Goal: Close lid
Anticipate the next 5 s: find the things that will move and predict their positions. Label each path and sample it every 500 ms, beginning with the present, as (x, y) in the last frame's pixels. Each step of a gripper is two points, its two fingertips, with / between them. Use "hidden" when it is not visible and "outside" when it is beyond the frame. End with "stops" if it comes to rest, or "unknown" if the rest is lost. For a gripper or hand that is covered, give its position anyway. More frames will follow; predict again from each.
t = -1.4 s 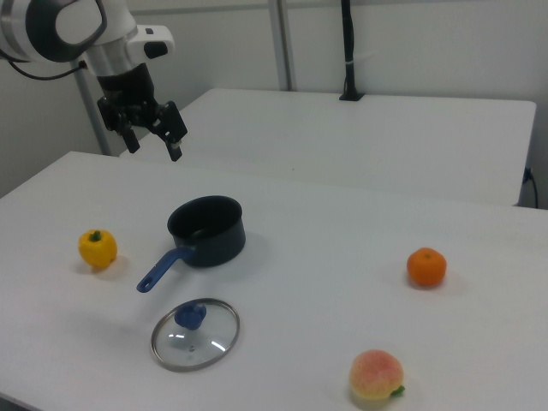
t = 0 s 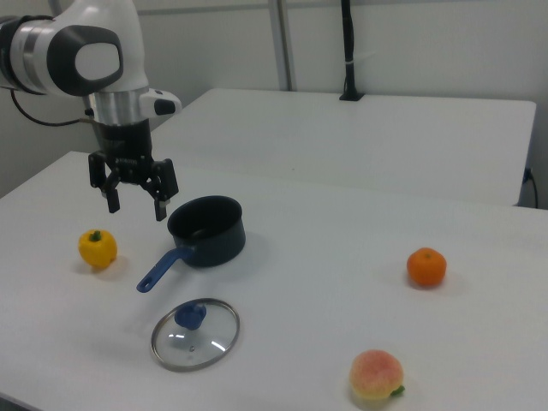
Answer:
glass lid with blue knob: (195, 333) (195, 333) (195, 333) (195, 333) (195, 333) (196, 333) (197, 332) (198, 297) (198, 250) (199, 211) (201, 211)
gripper: (160, 218)/(117, 211) (158, 259)/(112, 251) (187, 293)/(143, 288) (207, 302)/(165, 297) (211, 309)/(170, 305) (211, 318)/(177, 315) (209, 320)/(180, 317) (220, 287)/(190, 285) (224, 228)/(193, 228) (208, 196)/(182, 191) (200, 196)/(178, 190)

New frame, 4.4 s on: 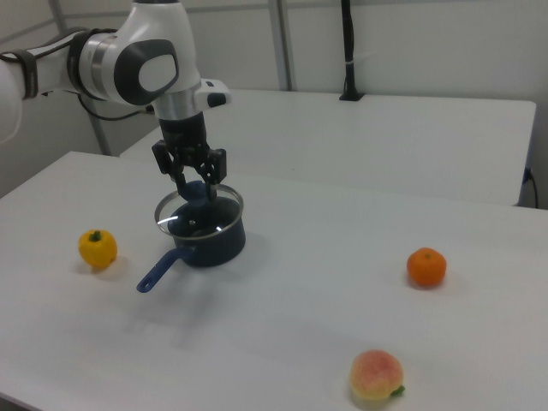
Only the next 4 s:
gripper: (211, 198)/(184, 193) (199, 195)/(178, 190) (208, 201)/(187, 196) (211, 204)/(190, 199) (211, 205)/(191, 200) (217, 203)/(187, 198) (207, 175)/(176, 169) (161, 160)/(130, 147) (164, 162)/(128, 150)

